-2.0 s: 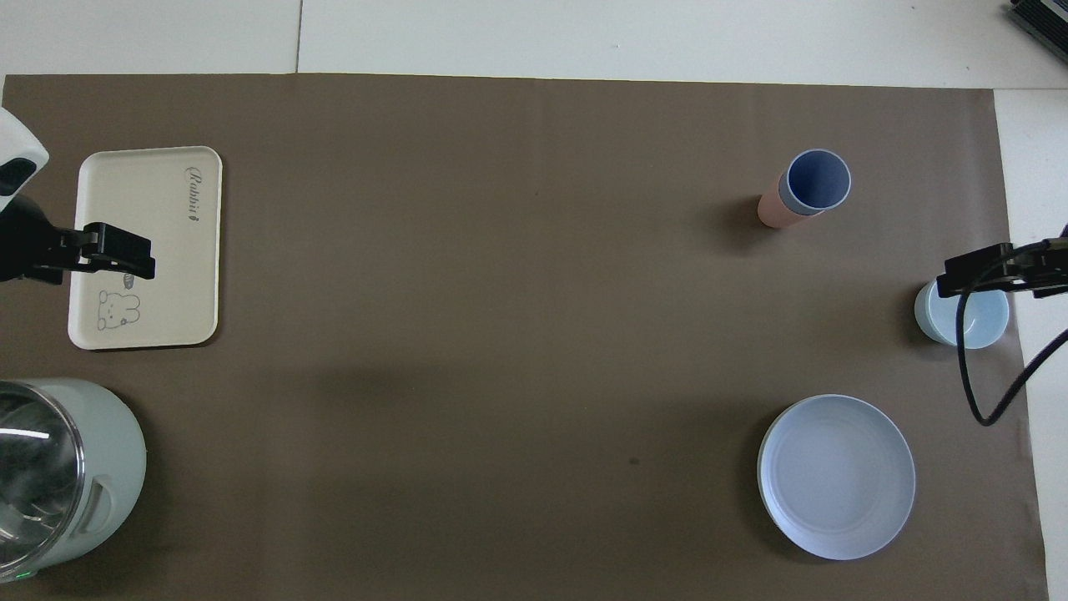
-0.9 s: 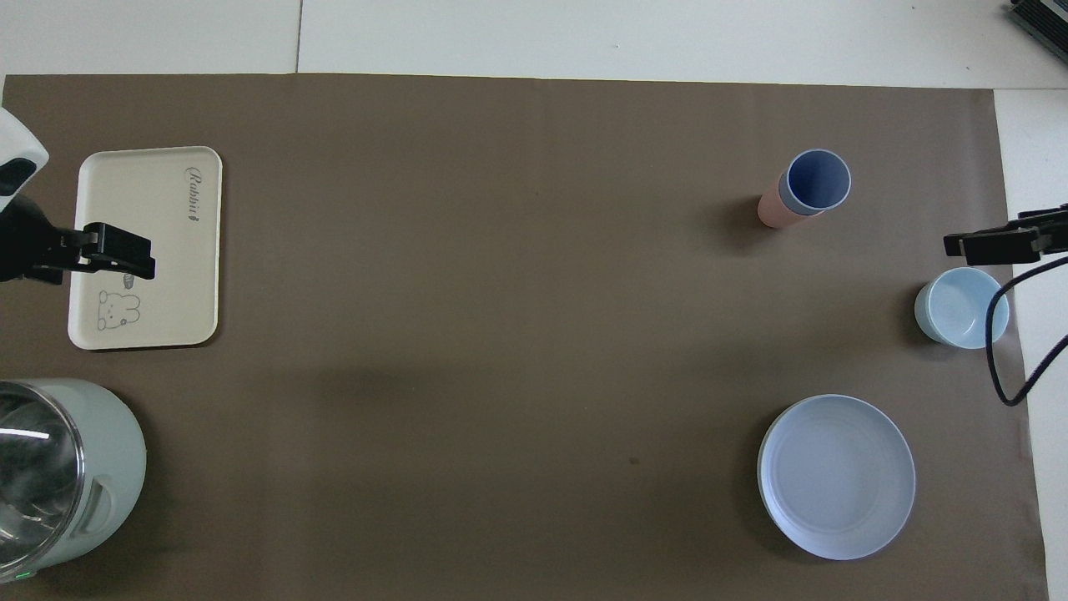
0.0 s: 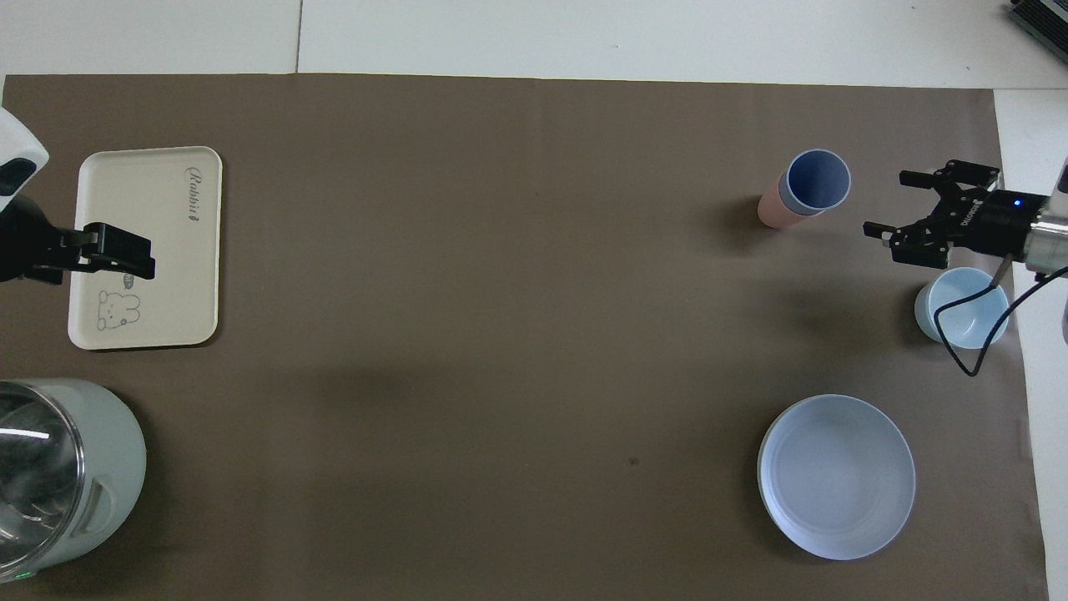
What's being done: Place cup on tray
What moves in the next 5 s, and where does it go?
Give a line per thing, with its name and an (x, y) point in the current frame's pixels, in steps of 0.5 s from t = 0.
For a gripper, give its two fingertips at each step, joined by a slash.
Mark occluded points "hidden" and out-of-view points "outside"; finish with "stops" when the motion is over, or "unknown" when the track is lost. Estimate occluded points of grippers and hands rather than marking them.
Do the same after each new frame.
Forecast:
blue cup: (806, 187) (806, 187) (803, 185) (799, 184) (796, 184) (792, 180) (795, 170) (791, 177) (742, 196) (671, 222) (625, 237)
pink cup: (793, 195) (793, 195) (790, 195) (785, 194) (783, 192) (782, 188) (791, 182) (795, 191) (760, 211) (697, 245) (653, 262)
robot's right gripper: (900, 178)/(866, 225) (851, 185)/(820, 228) (825, 174)/(793, 217) (808, 175)/(776, 218) (794, 172)/(761, 214) (789, 169)/(761, 207) (788, 153)/(759, 197) (809, 164)/(780, 213) (754, 186)/(728, 240) (699, 207)/(672, 265) (652, 220)/(624, 282)

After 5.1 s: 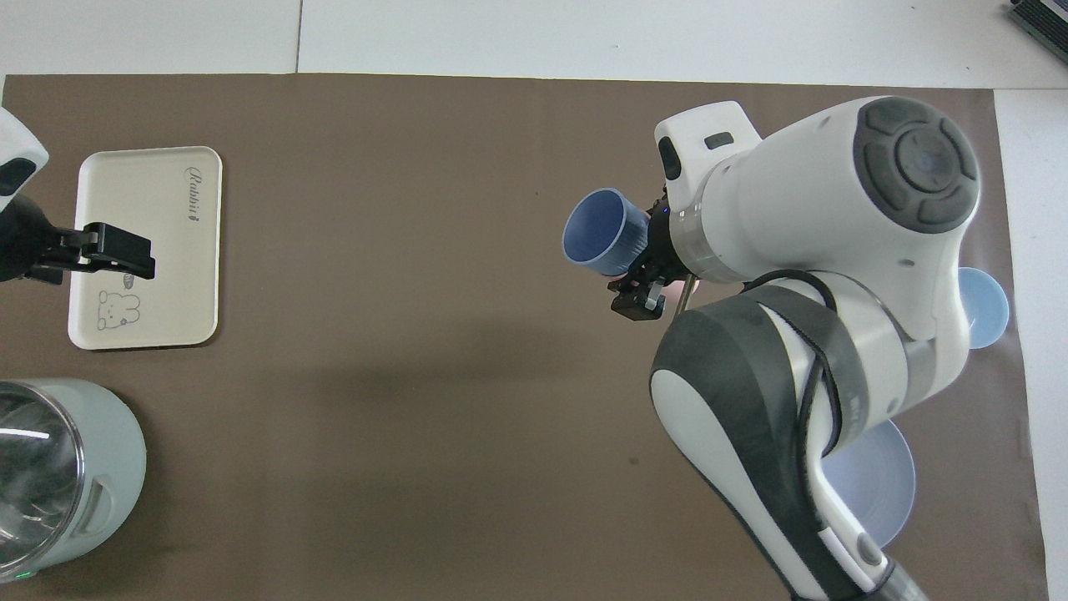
blue cup: (619, 239) (602, 242) (602, 242) (602, 242) (602, 242) (602, 242) (604, 240) (588, 226) (482, 187) (267, 151) (116, 168)
pink cup: (647, 264) (636, 265) (636, 265) (636, 265) (636, 265) (636, 265) (637, 264) (635, 261) (644, 243) (717, 191) (789, 152)
robot's left gripper: (143, 268)/(57, 274) (143, 268)/(57, 274) (155, 278)/(68, 282) (261, 255)/(188, 263) (456, 201)/(410, 238) (548, 198)/(509, 237) (577, 236)/(560, 250) (559, 237)/(555, 240) (443, 187)/(440, 189) (223, 146)/(219, 148) (22, 171)/(18, 172)
robot's right gripper: (646, 222)/(618, 284) (632, 223)/(606, 286) (631, 223)/(604, 285) (631, 221)/(604, 284) (631, 221)/(604, 284) (631, 222)/(604, 284) (632, 221)/(606, 283) (631, 218)/(604, 281) (633, 219)/(606, 280) (719, 151)/(682, 204) (813, 127)/(779, 169)

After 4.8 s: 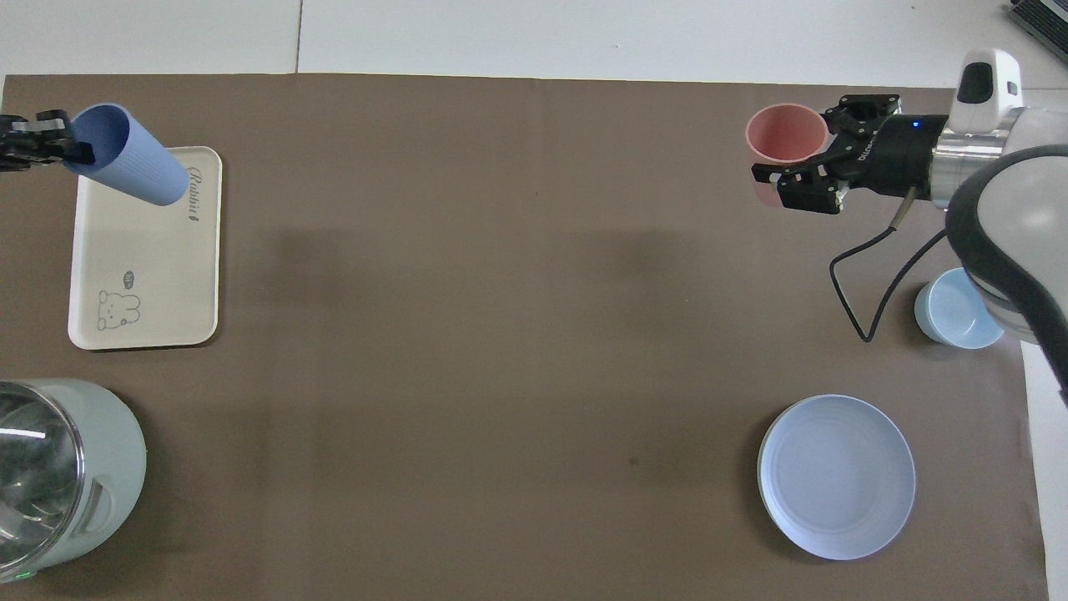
blue cup: (128, 155) (97, 188) (90, 214) (100, 225) (98, 225) (98, 225) (98, 225) hidden (98, 225) stops
pink cup: (786, 150) (792, 155) (801, 170) (804, 185) (801, 187) (792, 195) stops
robot's left gripper: (88, 153)/(84, 154) (19, 190)/(15, 191) (53, 214)/(49, 215) (79, 212)/(38, 221) (64, 202)/outside (82, 223)/(1, 216) (138, 220)/(45, 214) (185, 256)/(93, 249) (198, 255)/(115, 253) (188, 261)/(102, 259) (142, 269)/(49, 267)
robot's right gripper: (788, 123)/(753, 170) (804, 125)/(770, 162) (805, 144)/(774, 180) (809, 162)/(779, 197) (806, 164)/(775, 199) (800, 174)/(767, 211) (812, 161)/(774, 204) (851, 143)/(811, 190) (879, 163)/(840, 214) (941, 204)/(881, 243) (1028, 257)/(946, 266)

